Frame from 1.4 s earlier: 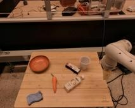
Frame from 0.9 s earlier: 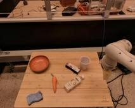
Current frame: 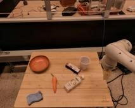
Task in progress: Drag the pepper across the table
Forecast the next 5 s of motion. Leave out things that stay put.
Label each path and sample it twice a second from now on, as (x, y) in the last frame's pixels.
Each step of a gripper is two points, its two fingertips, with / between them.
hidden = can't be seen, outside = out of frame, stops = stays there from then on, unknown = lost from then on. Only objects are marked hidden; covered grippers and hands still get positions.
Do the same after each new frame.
robot's right gripper: (105, 79)/(101, 64) (101, 80)/(96, 65) (95, 81)/(90, 65) (85, 81)/(81, 66) (82, 81)/(76, 66) (78, 81)/(71, 66) (75, 80)/(68, 66) (72, 80)/(65, 67) (70, 80)/(61, 67) (67, 80)/(58, 68) (67, 80)/(56, 70)

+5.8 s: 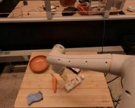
robot's right gripper: (65, 81)/(54, 71) (65, 81)/(53, 72) (64, 81)/(52, 73) (63, 82)/(50, 75) (62, 83)/(50, 76) (62, 84)/(49, 78) (62, 86)/(49, 81) (61, 87)/(50, 82) (57, 86)/(54, 85) (56, 86)/(54, 86) (57, 86)/(56, 86)

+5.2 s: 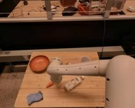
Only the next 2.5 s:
robot's right gripper: (57, 86)/(56, 86) (58, 86)/(56, 85) (61, 84)/(54, 81) (63, 83)/(51, 76) (61, 85)/(50, 77) (60, 86)/(50, 78)

